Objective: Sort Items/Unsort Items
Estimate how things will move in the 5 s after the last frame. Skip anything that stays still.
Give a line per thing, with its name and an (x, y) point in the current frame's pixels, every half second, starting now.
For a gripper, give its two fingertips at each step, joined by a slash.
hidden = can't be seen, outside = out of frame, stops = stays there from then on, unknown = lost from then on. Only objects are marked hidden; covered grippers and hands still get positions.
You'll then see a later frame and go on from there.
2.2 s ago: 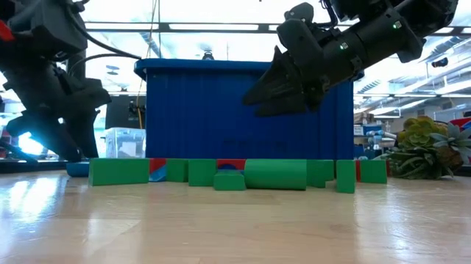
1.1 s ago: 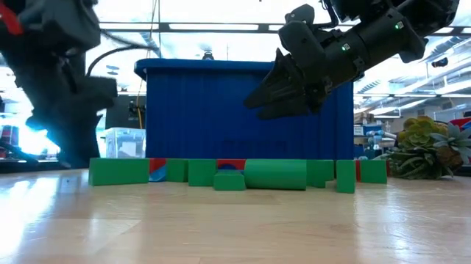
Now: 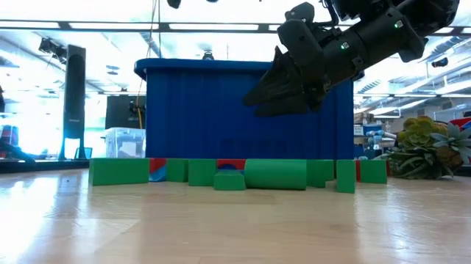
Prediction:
left gripper: outside outside outside (249, 62)/(258, 53) (229, 41)/(237, 30) (197, 32)/(203, 21) (113, 70)/(121, 65) (81, 92)/(90, 91) (85, 105)/(92, 105) (93, 128)/(103, 128) (100, 149)/(108, 150)
right gripper: (243, 102)/(255, 114) (242, 100)/(254, 111) (240, 98)/(254, 109) (239, 96)/(254, 107) (238, 94)/(253, 107) (238, 93)/(251, 106) (237, 92)/(250, 106) (236, 91)/(249, 105) (235, 89)/(249, 103) (234, 83)/(246, 101) (231, 79)/(244, 98)

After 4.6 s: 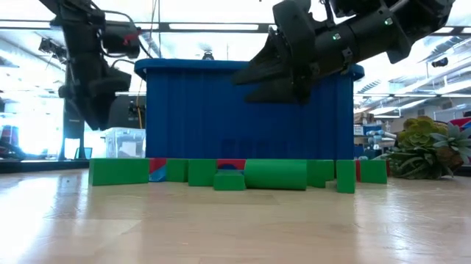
small blue block: hidden hidden hidden hidden hidden hidden (184, 32) (238, 24) hidden hidden hidden
left gripper: (94, 130)/(104, 130) (101, 153)/(110, 155) (113, 152)/(120, 155) (109, 157)/(116, 159) (105, 163)/(113, 164) (135, 101)/(143, 96) (182, 40)/(191, 29) (240, 31)/(248, 16) outside outside (165, 57)/(170, 52)
right gripper: (233, 81)/(245, 100) (230, 78)/(244, 98) (230, 71)/(242, 96) (230, 70)/(241, 95) (230, 69)/(240, 93) (228, 65)/(239, 92) (227, 62)/(238, 91) (227, 58)/(237, 89) (228, 39)/(232, 77) (230, 28)/(232, 68) (232, 28)/(233, 65)

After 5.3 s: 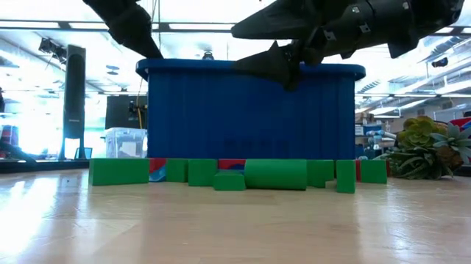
thick green rectangular block: (202, 172) (202, 172) (202, 172) (198, 173) (181, 175) stops
flat green block: (230, 180) (230, 180) (230, 180) (230, 180) (229, 180) (228, 176) (235, 179) (239, 178) (246, 177) (257, 181) (261, 183)
green cylinder: (275, 175) (275, 175) (275, 175) (295, 176) (374, 180) stops
green arch block: (298, 173) (298, 173) (298, 173) (298, 173) (298, 173) (298, 173) (298, 173) (298, 173) (299, 173) (307, 173) (311, 173)
left gripper: (161, 64)/(165, 61) (151, 78)/(155, 75) (141, 93)/(145, 89) (136, 99)/(140, 95) (138, 97)/(143, 92) (138, 97)/(143, 92) (138, 97)/(143, 92) (139, 96)/(144, 91) (141, 94)/(146, 89) stops
right gripper: (231, 32)/(233, 66) (219, 77)/(223, 96) (208, 121)/(213, 125) (210, 157)/(216, 156) (208, 168)/(215, 166) (211, 172)/(217, 170) (217, 174)/(215, 171) (224, 176)/(219, 171) (232, 179)/(228, 174) (233, 170)/(230, 166) (232, 170)/(228, 167)

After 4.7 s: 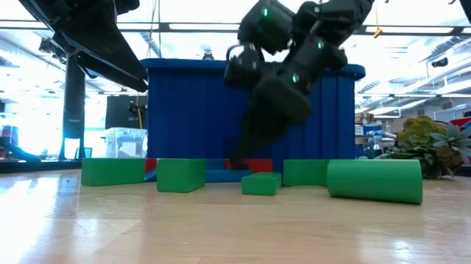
green cube: hidden hidden hidden hidden hidden hidden hidden hidden hidden (166, 171) (215, 171)
left gripper: (142, 92)/(147, 88) (143, 92)/(148, 88) (147, 87)/(152, 80) (159, 59)/(163, 41) (167, 39)/(171, 14) (158, 54)/(164, 34) (148, 69)/(157, 54) (141, 100)/(148, 94) (138, 113)/(145, 110) (142, 109)/(149, 103) (156, 106)/(164, 98)
right gripper: (233, 164)/(230, 161) (231, 174)/(228, 171) (230, 182)/(226, 179) outside outside outside (274, 23)/(269, 2) (205, 72)/(211, 71) (166, 123)/(175, 128) (167, 152)/(174, 154) (230, 132)/(230, 128)

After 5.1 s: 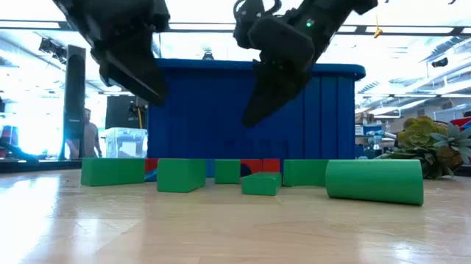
long green block: (113, 172) (113, 172) (112, 172) (112, 172) (102, 172) stops
blue triangular block: (159, 174) (159, 174) (159, 174) (159, 174) (161, 166) (227, 50) (255, 33) hidden hidden hidden hidden
left gripper: (159, 106)/(167, 97) (162, 143)/(173, 142) (162, 163)/(177, 164) (159, 169)/(181, 171) (163, 162)/(179, 164) (235, 47)/(247, 41) (259, 29)/(269, 25) (247, 23)/(263, 20) (212, 14)/(225, 7) (192, 36)/(202, 27) (189, 44)/(199, 35)
right gripper: (246, 126)/(244, 121) (244, 114)/(251, 115) (245, 107)/(257, 111) (249, 103)/(261, 108) (256, 100)/(269, 103) (303, 28)/(302, 19) (313, 9)/(308, 1) (311, 18)/(304, 11) (286, 21)/(291, 28) (261, 35)/(271, 49) (234, 101)/(250, 109)

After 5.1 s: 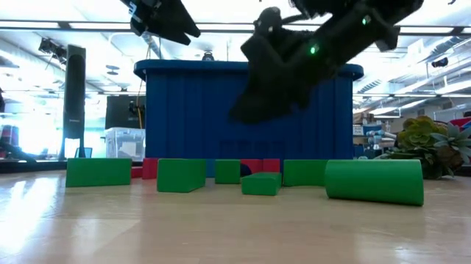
flat green block: (261, 183) (261, 183) (261, 183) (261, 183) (261, 183) (270, 184) (280, 184) stops
green cube: (227, 172) (227, 172) (227, 172) (230, 172) (232, 173) (237, 172) (242, 170) (240, 174) stops
blue cube: (214, 168) (214, 168) (214, 168) (213, 170) (213, 170) (213, 170) (214, 170) (214, 170) (216, 169) (241, 87) (261, 21)
left gripper: (189, 44)/(199, 35) (191, 48)/(202, 40) (193, 55)/(204, 48) (193, 55)/(204, 48) (195, 53)/(206, 47) (195, 53)/(206, 47) (195, 53)/(206, 47) (195, 53)/(206, 47) (196, 52)/(206, 45) stops
right gripper: (229, 117)/(246, 122) (207, 143)/(222, 146) (205, 159)/(213, 155) (208, 155)/(214, 153) (212, 156)/(218, 155) (222, 162)/(216, 158) (233, 167)/(215, 162) (237, 176)/(214, 174) (237, 178)/(219, 178) (253, 96)/(240, 92) (266, 31)/(257, 23)

